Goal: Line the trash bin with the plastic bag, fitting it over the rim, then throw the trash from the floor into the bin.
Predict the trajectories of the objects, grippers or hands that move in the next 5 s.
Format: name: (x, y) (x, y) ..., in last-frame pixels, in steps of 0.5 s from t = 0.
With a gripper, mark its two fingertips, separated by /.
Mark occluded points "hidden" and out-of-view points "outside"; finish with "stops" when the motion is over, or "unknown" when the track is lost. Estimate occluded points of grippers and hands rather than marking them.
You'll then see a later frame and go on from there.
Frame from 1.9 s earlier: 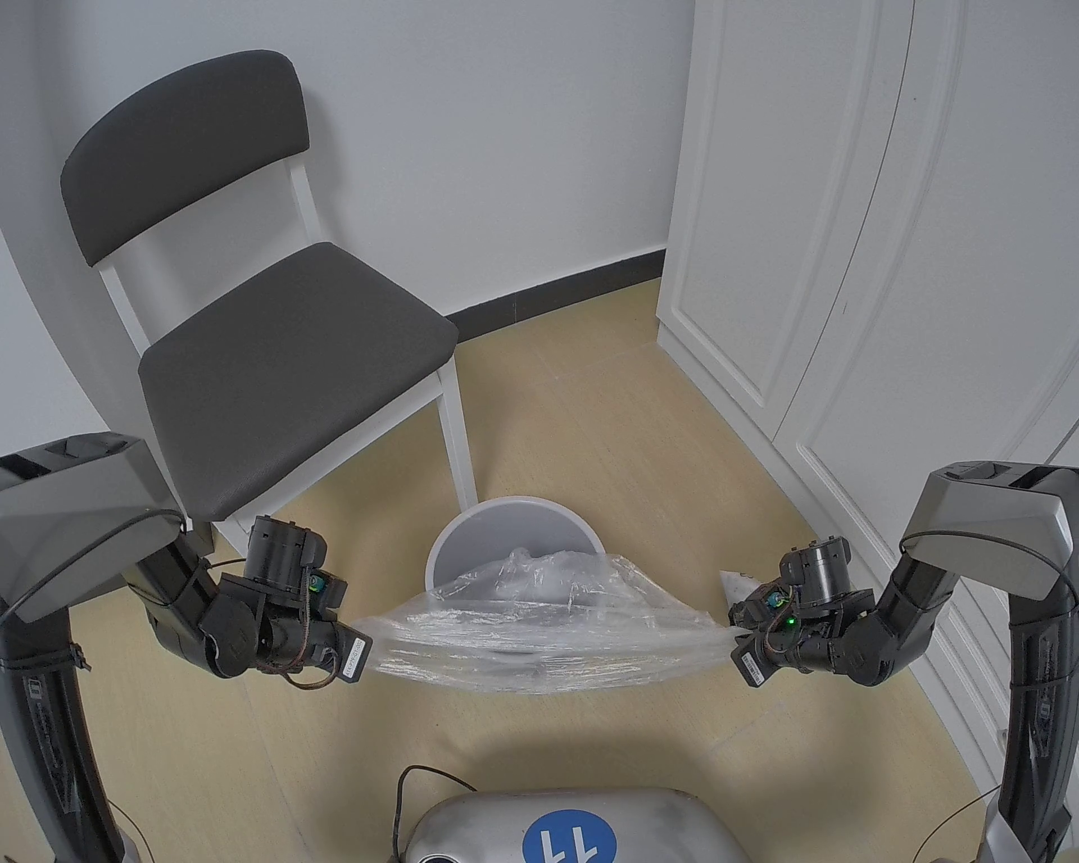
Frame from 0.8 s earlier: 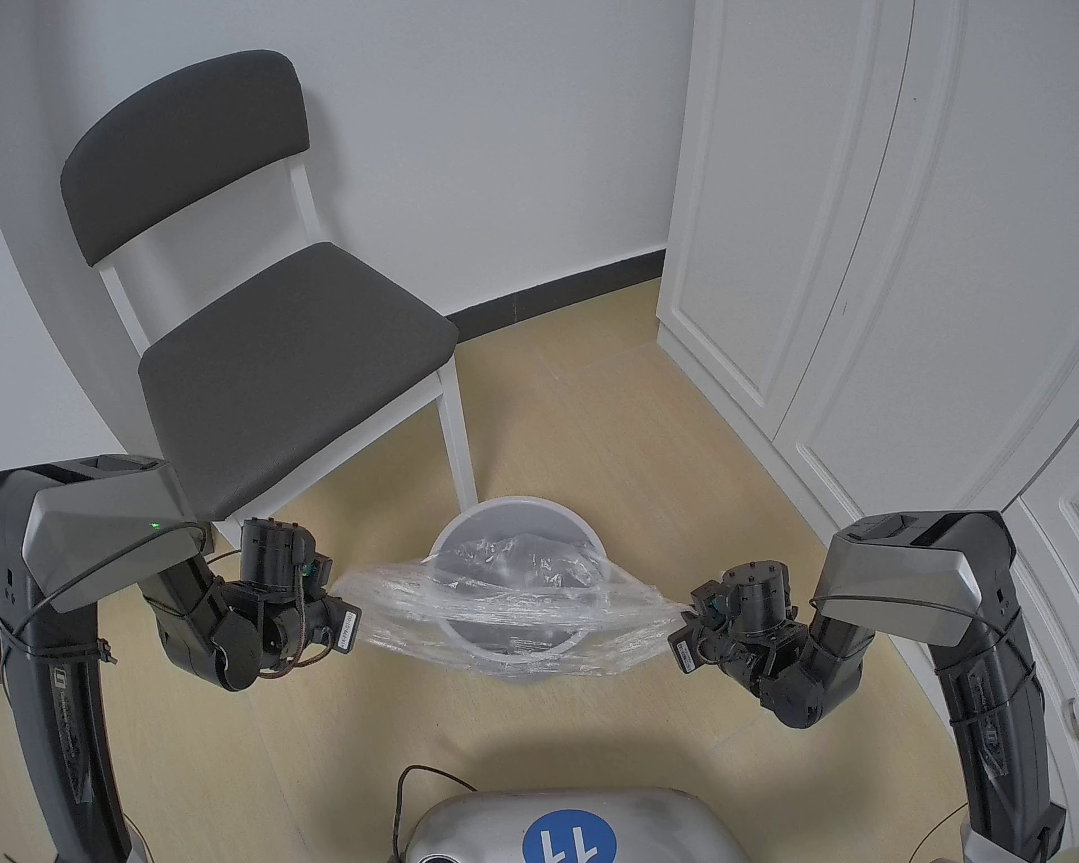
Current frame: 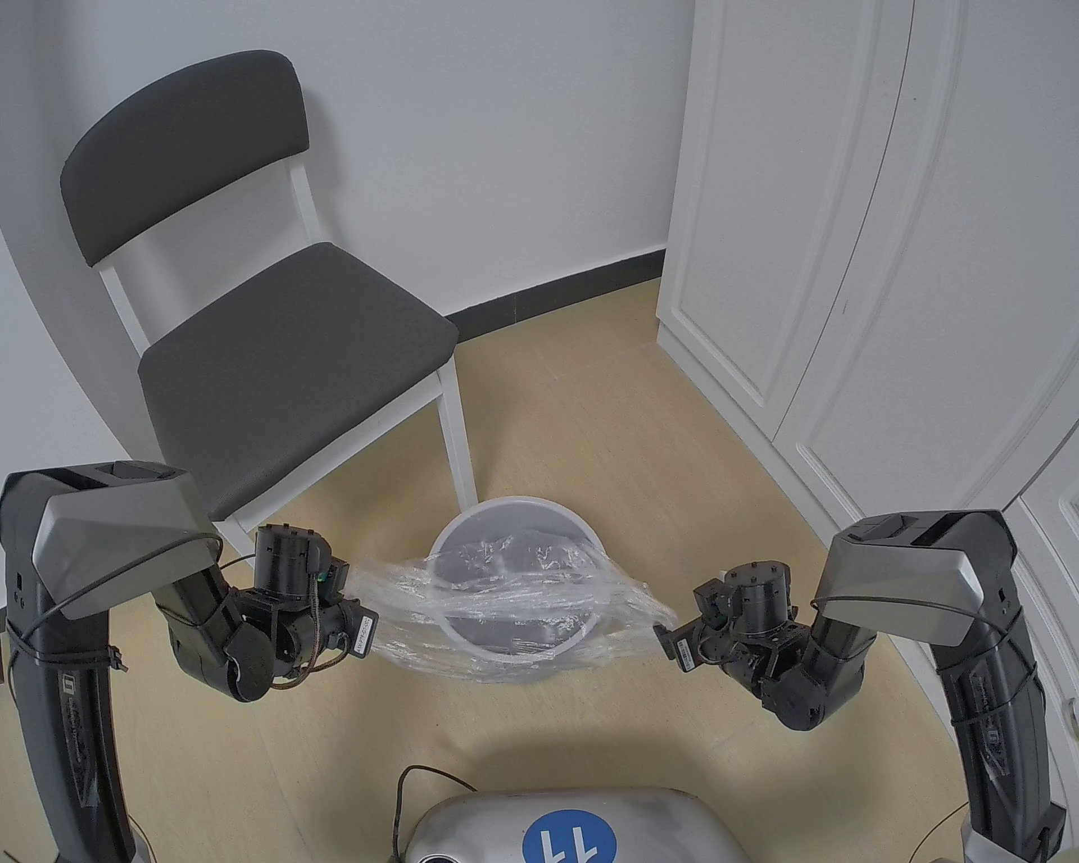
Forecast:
clear plastic bag: (513, 612) (520, 617) (521, 619) (521, 619) (521, 619) (521, 619) (521, 619) (521, 619) (518, 615) (512, 591) (512, 569)
robot's left gripper: (350, 601)/(354, 602) (347, 595)/(351, 597) (342, 595)/(346, 597) (338, 592)/(342, 593) (310, 581)/(358, 597) (299, 576)/(368, 600) (301, 576)/(370, 600) (301, 574)/(370, 598) (301, 574)/(371, 598) (296, 550)/(367, 572) (300, 519)/(373, 539)
robot's right gripper: (660, 624)/(716, 593) (652, 652)/(699, 600) (680, 633)/(716, 592) (654, 598)/(722, 571) (577, 644)/(655, 599) (574, 685)/(628, 615) (529, 672)/(574, 601) (523, 673)/(565, 607) (544, 600)/(546, 597) (537, 492)/(540, 490) (574, 454)/(577, 452)

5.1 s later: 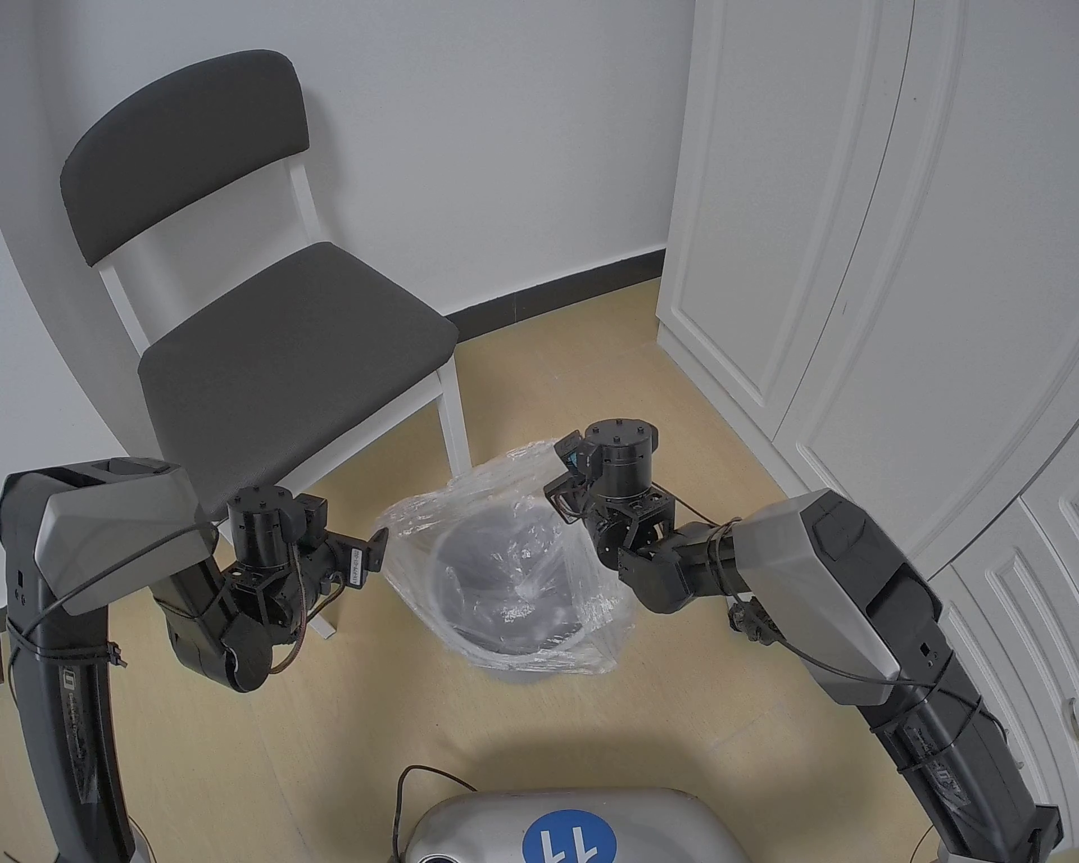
robot's left gripper: (305, 512)/(380, 530) (323, 506)/(399, 523) (310, 521)/(385, 543) (296, 510)/(376, 543) (360, 534)/(438, 566) (387, 523)/(462, 556) (378, 484)/(450, 512) (366, 469)/(435, 491) (362, 450)/(430, 469) (368, 451)/(435, 467) (358, 486)/(422, 504)
robot's right gripper: (581, 449)/(584, 447) (602, 430)/(605, 428) (590, 437)/(593, 435) (545, 442)/(592, 422) (515, 454)/(589, 421) (527, 544)/(599, 495) (590, 598)/(661, 542) (650, 568)/(727, 544) (660, 532)/(734, 527) (665, 531)/(733, 538) (660, 551)/(727, 555)

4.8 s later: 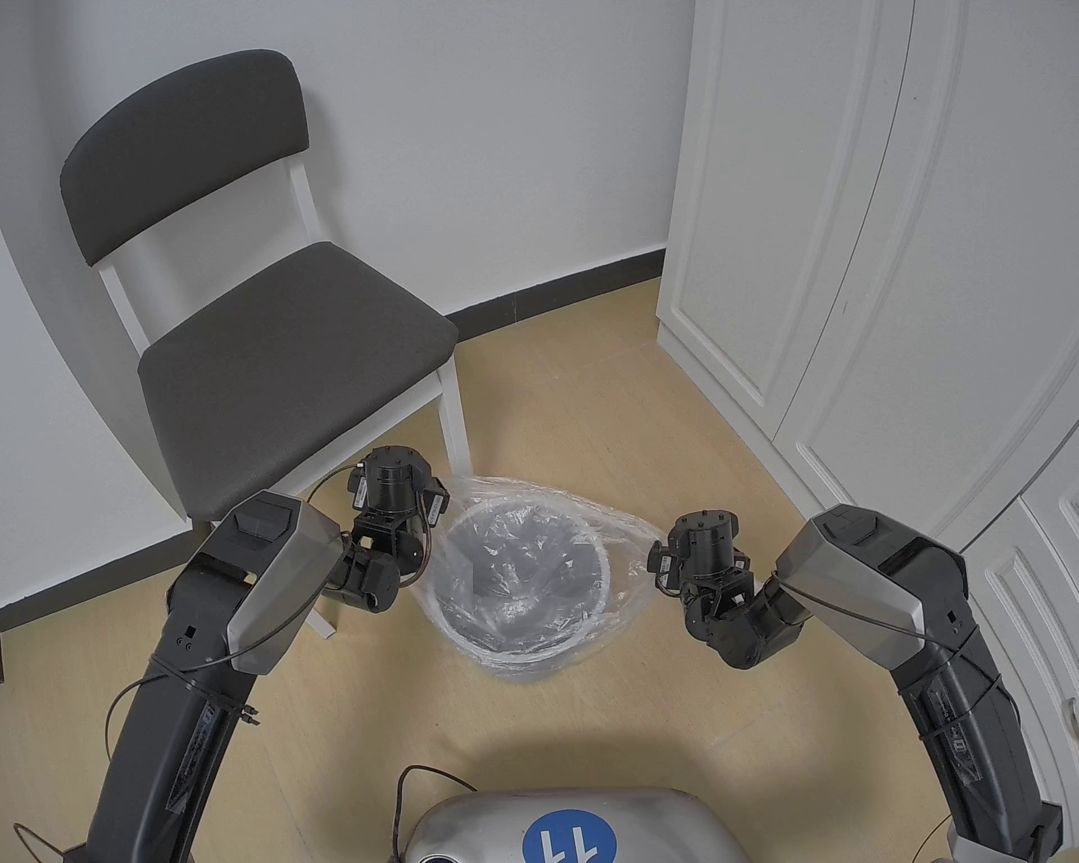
robot's left gripper: (363, 465)/(428, 480) (346, 498)/(410, 519) (326, 522)/(395, 540) (359, 539)/(430, 557) (362, 536)/(431, 556) (348, 549)/(419, 569) (332, 557)/(405, 577) (326, 568)/(395, 587) (337, 561)/(404, 579) (317, 563)/(387, 579) (304, 561)/(377, 575)
robot's right gripper: (662, 543)/(728, 548) (650, 568)/(719, 568) (645, 578)/(717, 571) (650, 578)/(721, 570) (652, 582)/(722, 574) (656, 585)/(726, 577) (657, 586)/(726, 578) (660, 586)/(729, 578) (661, 569)/(729, 565) (664, 540)/(730, 542) (625, 570)/(690, 565)

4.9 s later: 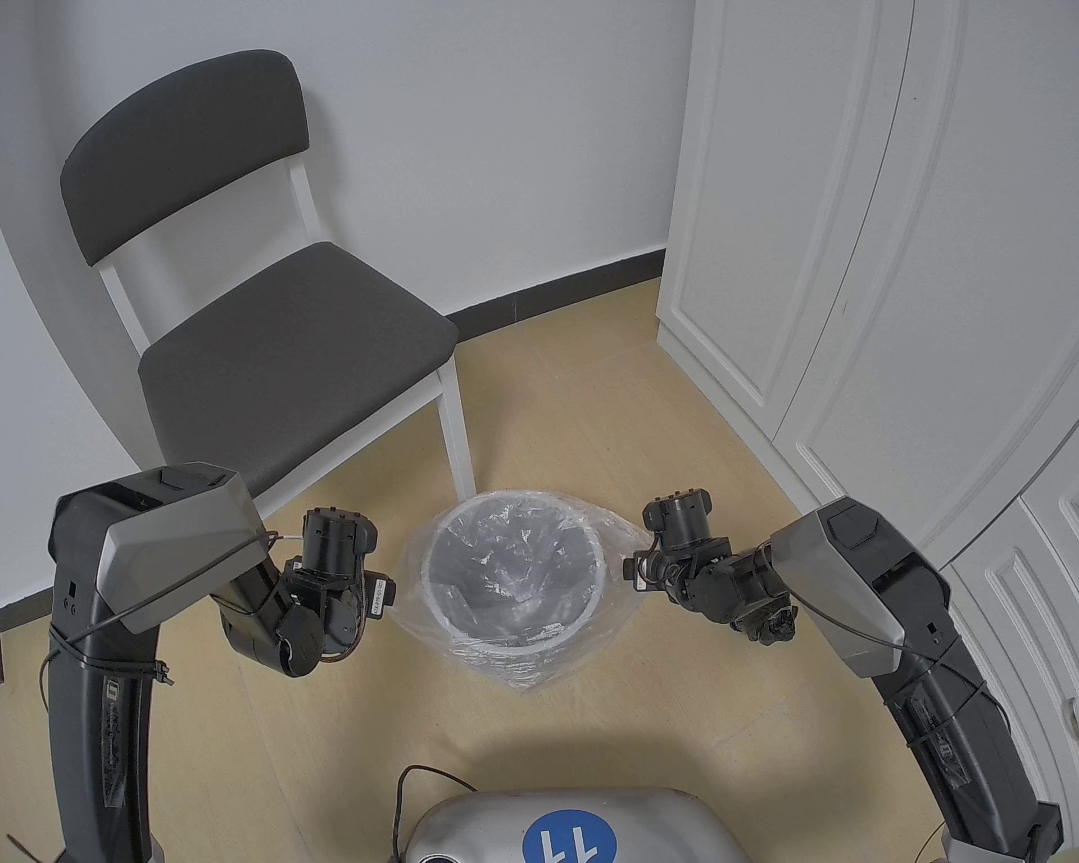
robot's left gripper: (306, 562)/(378, 577) (310, 554)/(385, 569) (314, 556)/(389, 570) (341, 562)/(416, 584) (382, 545)/(455, 569) (392, 544)/(458, 570) (371, 554)/(440, 581) (344, 562)/(415, 590) (354, 601)/(428, 624) (374, 610)/(446, 633) (362, 609)/(435, 635)
robot's right gripper: (633, 562)/(698, 558) (606, 596)/(667, 586) (624, 592)/(685, 578) (613, 569)/(678, 556) (619, 555)/(686, 537) (628, 546)/(695, 530) (632, 546)/(698, 530) stops

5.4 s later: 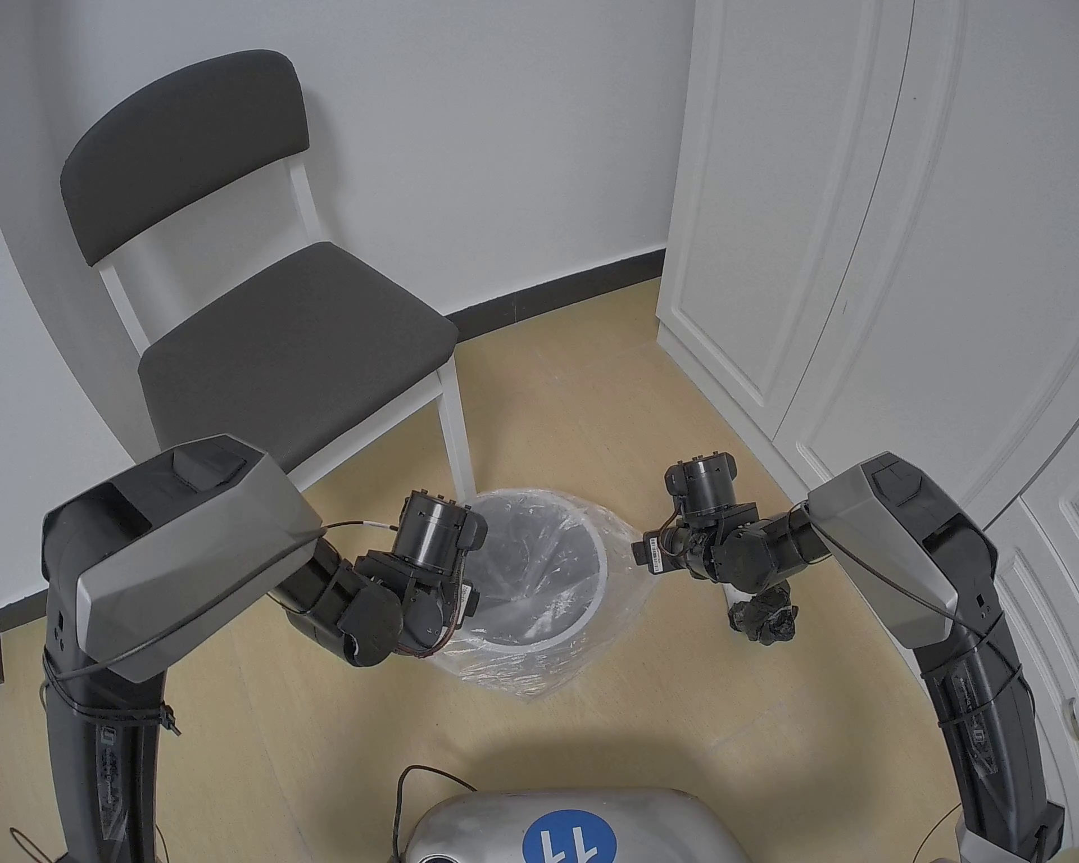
robot's left gripper: (377, 565)/(455, 589) (407, 543)/(483, 568) (429, 553)/(497, 583) (433, 581)/(499, 611) (458, 611)/(532, 641) (457, 587)/(532, 614) (461, 557)/(528, 587) (437, 561)/(498, 594) (457, 579)/(521, 614) (461, 591)/(536, 622) (434, 592)/(507, 623)

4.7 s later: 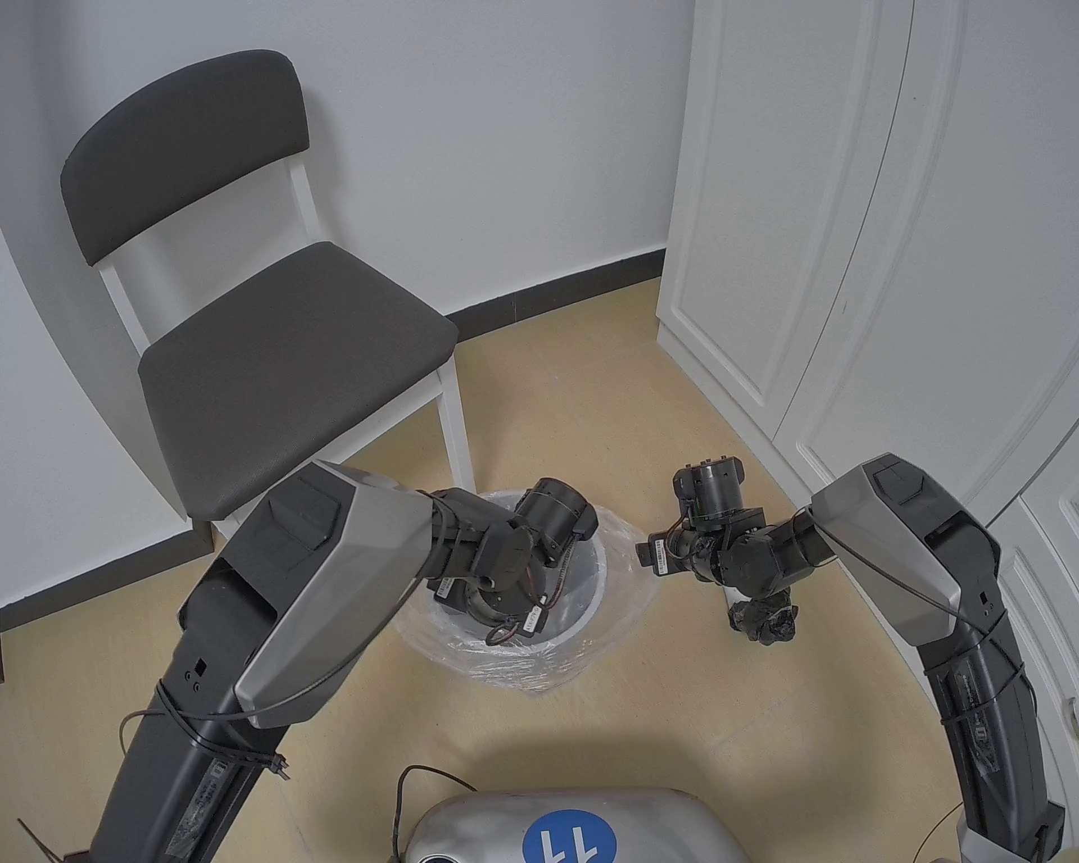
crumpled black plastic trash: (762, 612) (762, 612) (764, 617) (772, 630) (787, 646) stops
crumpled white trash: (744, 595) (744, 595) (745, 596) (753, 600) (767, 609) stops
robot's left gripper: (440, 589)/(514, 618) (444, 589)/(517, 618) (441, 597)/(513, 626) (471, 617)/(476, 619) (471, 623)/(475, 625) (503, 661)/(507, 663) (513, 657)/(517, 659) (525, 587)/(529, 588) (500, 598)/(503, 599) (521, 629)/(525, 631) (541, 653)/(545, 654)

